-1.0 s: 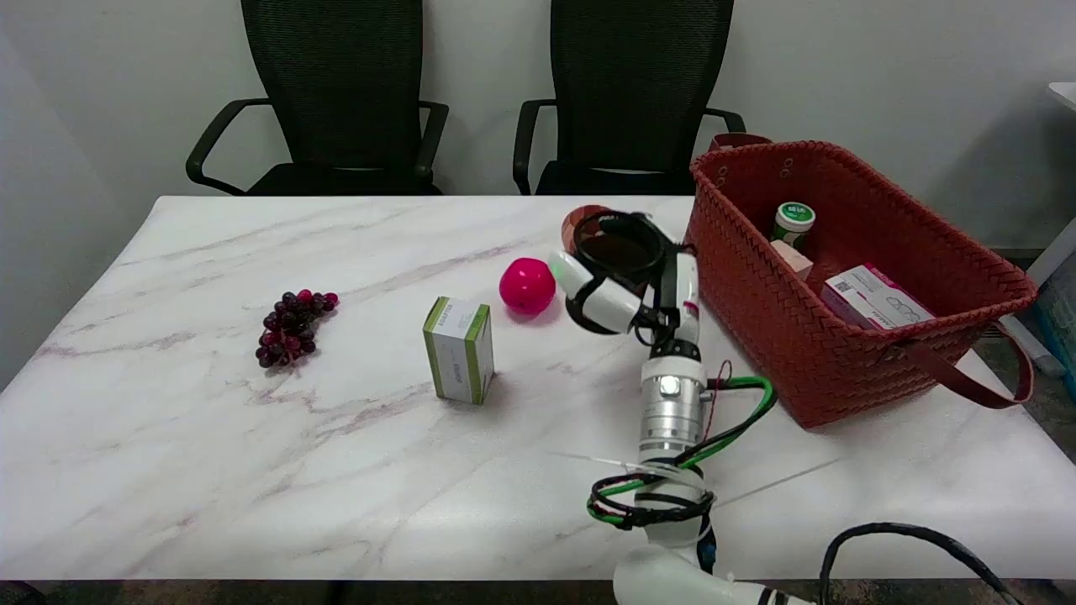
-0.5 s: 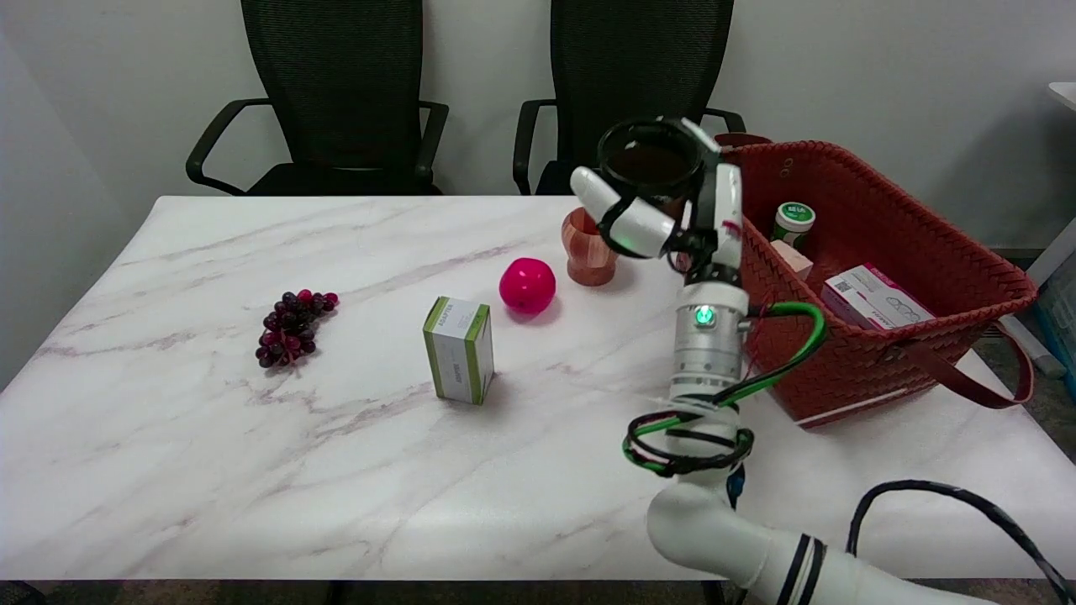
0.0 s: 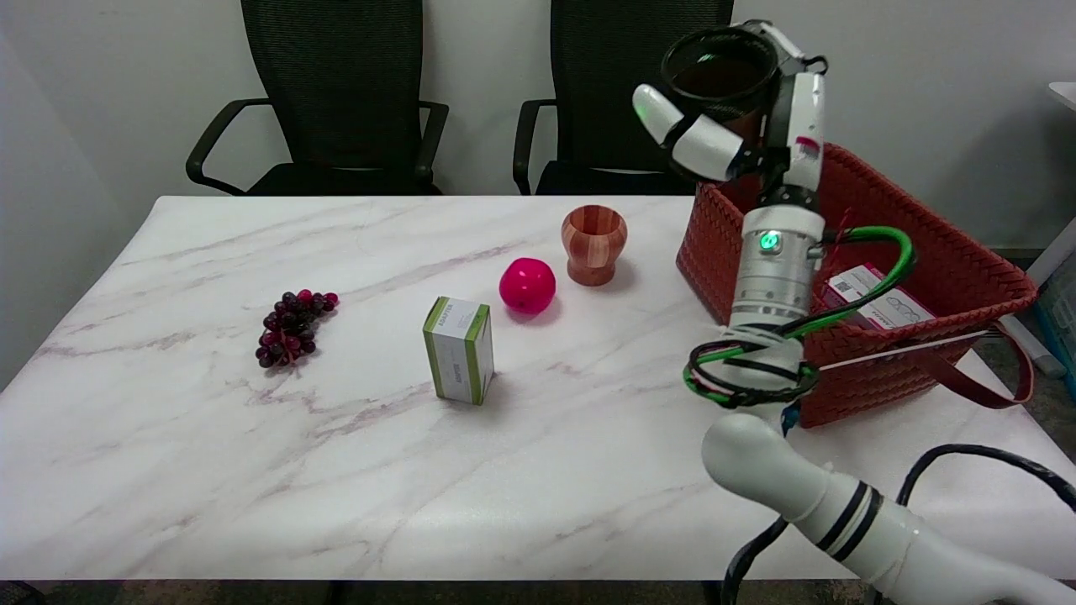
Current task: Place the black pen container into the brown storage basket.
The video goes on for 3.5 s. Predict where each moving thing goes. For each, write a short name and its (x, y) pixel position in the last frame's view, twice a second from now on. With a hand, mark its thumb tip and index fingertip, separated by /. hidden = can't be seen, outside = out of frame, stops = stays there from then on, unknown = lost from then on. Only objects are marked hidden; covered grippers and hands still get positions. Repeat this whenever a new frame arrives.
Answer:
black pen container: (716, 101) (778, 84) (817, 113) (844, 153) (863, 182) (865, 226) (852, 267) (846, 266)
white five-fingered robot hand: (641, 94)/(720, 37) (694, 77)/(772, 17) (738, 116)/(797, 50) (768, 175)/(817, 109) (785, 219)/(847, 133) (798, 238)/(917, 105) (781, 235)/(924, 90) (799, 181)/(948, 25)

